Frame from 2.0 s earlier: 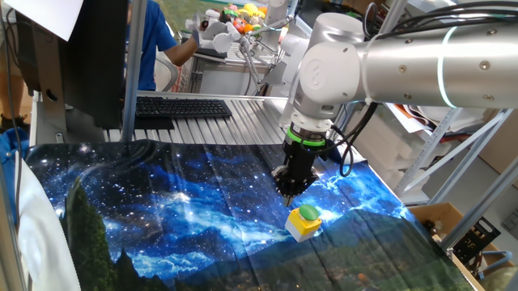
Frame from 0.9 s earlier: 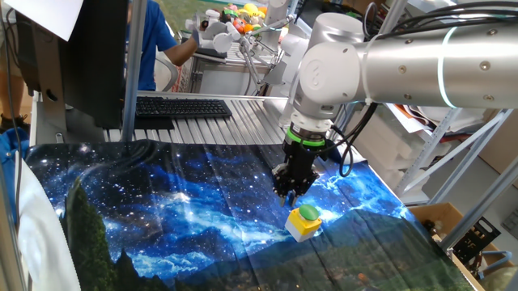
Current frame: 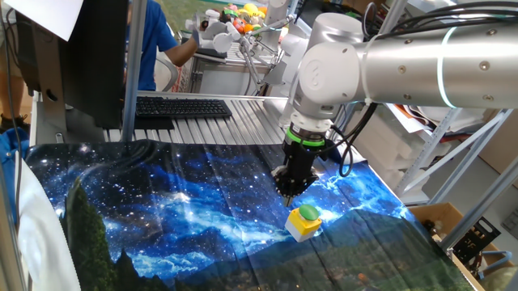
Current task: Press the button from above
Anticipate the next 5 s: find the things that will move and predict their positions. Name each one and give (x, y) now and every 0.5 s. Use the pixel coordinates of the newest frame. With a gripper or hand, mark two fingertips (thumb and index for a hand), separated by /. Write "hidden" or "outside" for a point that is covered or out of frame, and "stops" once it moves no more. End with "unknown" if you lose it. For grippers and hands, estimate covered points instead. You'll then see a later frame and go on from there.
gloved hand on the right: (196, 28)/(204, 24) (196, 28)/(204, 24) (195, 28)/(204, 24) (195, 28)/(204, 23) (194, 28)/(203, 23) (192, 26)/(201, 20) (187, 25)/(196, 19) (180, 26)/(190, 19) stops

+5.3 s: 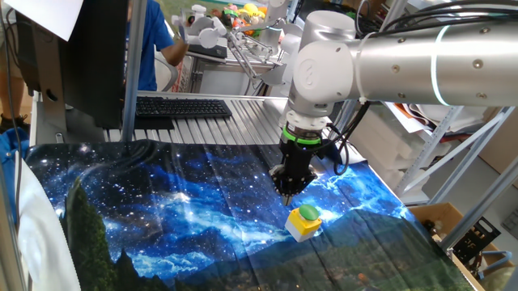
black robot gripper: (286, 205)/(288, 206) (289, 204)/(292, 205) (295, 203)/(297, 204) (302, 205)/(304, 206) (308, 205)/(310, 206) (313, 206)/(315, 207) (318, 205)/(321, 206) (322, 202)/(324, 203) (323, 202)/(325, 202) (321, 201)/(323, 202) (317, 200)/(320, 201)
gloved hand on the right: (181, 26)/(191, 19) (185, 26)/(194, 20) (189, 26)/(198, 21) (194, 28)/(203, 23) (199, 30)/(208, 26) (204, 33)/(213, 28) (208, 33)/(217, 29) stops

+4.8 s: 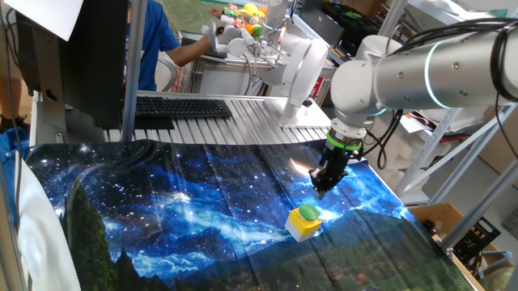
black robot gripper: (318, 199)/(321, 200) (316, 201)/(318, 202) (313, 205)/(316, 206) (311, 207)/(314, 208) (310, 208)/(313, 209) (309, 209)/(312, 209) (309, 209)/(311, 210) (309, 210)/(311, 210) (308, 210)/(311, 211) (312, 202)/(315, 203) (315, 197)/(317, 198)

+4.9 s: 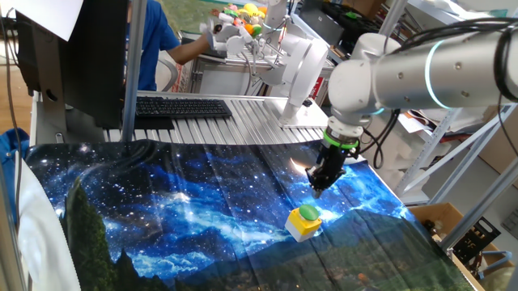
black robot gripper: (315, 197)/(317, 198) (316, 195)/(318, 195) (316, 192)/(319, 193) (316, 191)/(318, 192) (316, 190)/(318, 191) (315, 189)/(317, 190) stops
gloved hand on the right: (208, 33)/(217, 28) (208, 30)/(216, 25) (207, 27)/(215, 22) (207, 25)/(215, 21) (206, 24)/(215, 19) (206, 23)/(214, 18) stops
bare hand on the left: outside outside outside outside outside outside outside (153, 53)/(157, 69) (147, 57)/(153, 73) (154, 29)/(160, 47) (155, 26)/(162, 43)

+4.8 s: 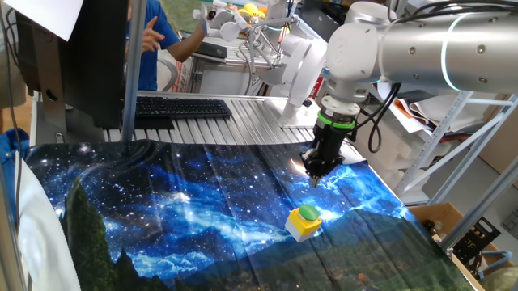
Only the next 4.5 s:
bare hand on the left: (156, 18)/(163, 37) (153, 38)/(160, 52) (150, 58)/(156, 67) (147, 78)/(152, 82) (147, 78)/(152, 82) (147, 78)/(151, 82) (150, 74)/(154, 79) (152, 71)/(157, 76) (166, 75)/(172, 81) (202, 89)/(210, 99)

